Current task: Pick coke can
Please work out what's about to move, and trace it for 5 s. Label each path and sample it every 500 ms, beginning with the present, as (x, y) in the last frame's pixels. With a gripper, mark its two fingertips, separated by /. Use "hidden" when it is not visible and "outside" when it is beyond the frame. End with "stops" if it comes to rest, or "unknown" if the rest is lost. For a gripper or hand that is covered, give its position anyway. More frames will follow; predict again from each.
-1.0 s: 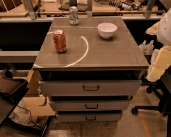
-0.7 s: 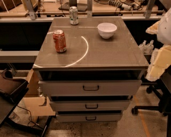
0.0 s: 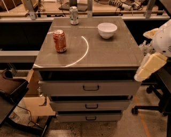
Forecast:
robot gripper: (137, 79)/(144, 35) (125, 74)/(138, 35) (114, 57)/(134, 23) (104, 51)/(126, 19) (99, 49)/(119, 18) (84, 46)/(102, 20) (74, 45)/(92, 21) (67, 45)/(85, 23) (61, 45)/(79, 26) (56, 46)/(73, 29) (52, 47)/(68, 31)

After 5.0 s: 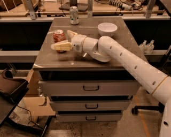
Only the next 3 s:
red coke can: (60, 41) (60, 41) (59, 41) (59, 40) (59, 39) (60, 29) (62, 19)
robot gripper: (52, 47)/(68, 31) (53, 42)/(62, 34) (53, 41)/(61, 35) (53, 40)/(61, 33) (52, 39)/(61, 32) (54, 29)/(63, 21) (55, 20)/(64, 10)

